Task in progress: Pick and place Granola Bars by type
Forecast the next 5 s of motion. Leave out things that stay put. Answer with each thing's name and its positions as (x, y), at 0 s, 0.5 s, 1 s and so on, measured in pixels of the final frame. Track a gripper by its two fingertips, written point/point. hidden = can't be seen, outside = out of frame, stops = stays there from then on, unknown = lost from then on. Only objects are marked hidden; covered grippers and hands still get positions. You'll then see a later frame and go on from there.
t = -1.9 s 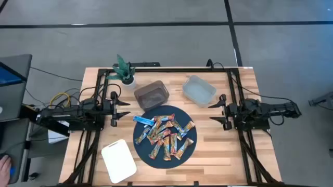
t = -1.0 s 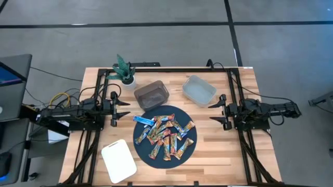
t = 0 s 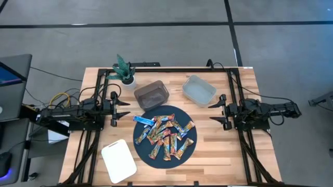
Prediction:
robot's left gripper: (130, 105)/(130, 112) (130, 105)/(130, 112) (130, 105)/(130, 112) (130, 105)/(130, 112) (130, 105)/(130, 112) (130, 105)/(130, 112) (130, 104)/(130, 111) (128, 102)/(129, 110) (126, 102)/(127, 109) (129, 102)/(129, 110) (142, 113)/(140, 120)
robot's right gripper: (209, 118)/(208, 108) (209, 118)/(208, 108) (209, 118)/(208, 108) (209, 118)/(208, 108) (209, 118)/(208, 108) (210, 117)/(208, 108) (213, 114)/(212, 104) (213, 111)/(213, 100) (199, 105)/(199, 95) (182, 105)/(183, 95) (178, 109)/(180, 100)

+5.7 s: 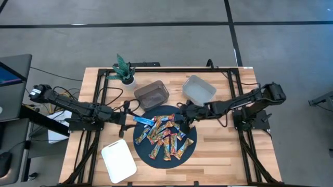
robot's right gripper: (174, 122)/(176, 114) (176, 126)/(179, 118) (177, 128)/(181, 120) (178, 130)/(181, 123) (178, 130)/(181, 124) (178, 128)/(179, 127) (178, 127)/(178, 127) (181, 121)/(181, 121) (181, 113)/(181, 113) (194, 96)/(194, 96) (201, 85)/(202, 83)

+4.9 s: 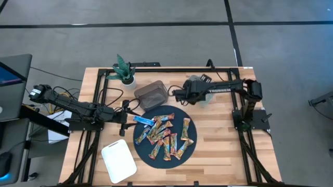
robot's left gripper: (141, 116)/(140, 123) (141, 116)/(140, 123) (140, 119)/(139, 126) (147, 124)/(145, 131) (155, 129)/(153, 136) (154, 128)/(153, 135) (152, 129)/(152, 136) (150, 132)/(150, 133) (153, 133)/(153, 133) (154, 108)/(154, 108) (146, 92)/(147, 95)
robot's right gripper: (200, 86)/(200, 85) (195, 89)/(199, 83) (185, 112)/(187, 105) (187, 127)/(188, 120) stops

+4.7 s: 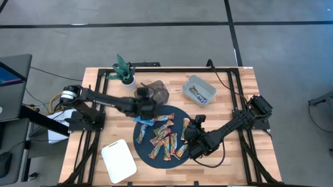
red granola bar: (163, 118) (163, 118) (163, 118) (163, 118) (163, 118) (163, 118) (163, 119) (156, 129) (133, 146) hidden hidden
robot's left gripper: (149, 99)/(149, 99) (147, 94)/(148, 98) (160, 113)/(159, 119) (167, 113)/(166, 118) (166, 116)/(165, 121) (166, 117)/(165, 119) (169, 117)/(169, 118) (153, 130)/(153, 130) (130, 150)/(130, 150) (122, 153)/(122, 154) (123, 150)/(124, 154)
robot's right gripper: (188, 126)/(190, 119) (188, 125)/(190, 118) (188, 125)/(189, 118) (187, 125)/(189, 118) (187, 125)/(189, 118) (187, 125)/(189, 118) (187, 125)/(189, 118) (189, 123)/(191, 117) (185, 120)/(186, 114) stops

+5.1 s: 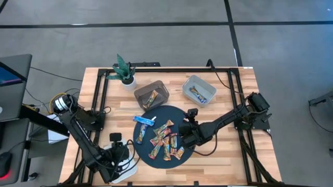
green and orange granola bar: (164, 127) (164, 127) (164, 127) (164, 127) (164, 127) (164, 127) (164, 127) (164, 127) (157, 115) (155, 102) (155, 94)
robot's left gripper: (127, 146)/(127, 150) (135, 130)/(137, 133) (133, 125)/(135, 128) (134, 124)/(135, 127) (135, 121)/(136, 124) stops
robot's right gripper: (184, 120)/(184, 114) (176, 130)/(175, 123) (169, 134)/(166, 127) (165, 132)/(162, 125) (164, 131)/(161, 124) (164, 132)/(162, 125) (164, 130)/(162, 126) (163, 128)/(163, 128) (158, 118)/(158, 118) (154, 97)/(154, 96) (155, 94)/(155, 93)

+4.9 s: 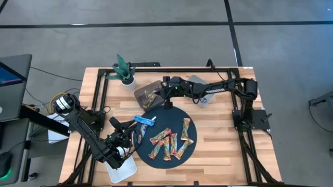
robot's left gripper: (135, 120)/(136, 123) (135, 120)/(136, 123) (135, 120)/(136, 123) (135, 120)/(137, 123) (140, 115)/(141, 118) (158, 143)/(157, 147) (159, 143)/(159, 148) (160, 143)/(160, 151) (157, 142)/(157, 150) (156, 141)/(157, 148) (156, 144)/(156, 144)
robot's right gripper: (155, 94)/(155, 94) (155, 94)/(155, 91) (155, 97)/(154, 91) (163, 121)/(161, 116) (182, 130)/(181, 126) (190, 119)/(190, 115) (199, 115)/(200, 110) stops

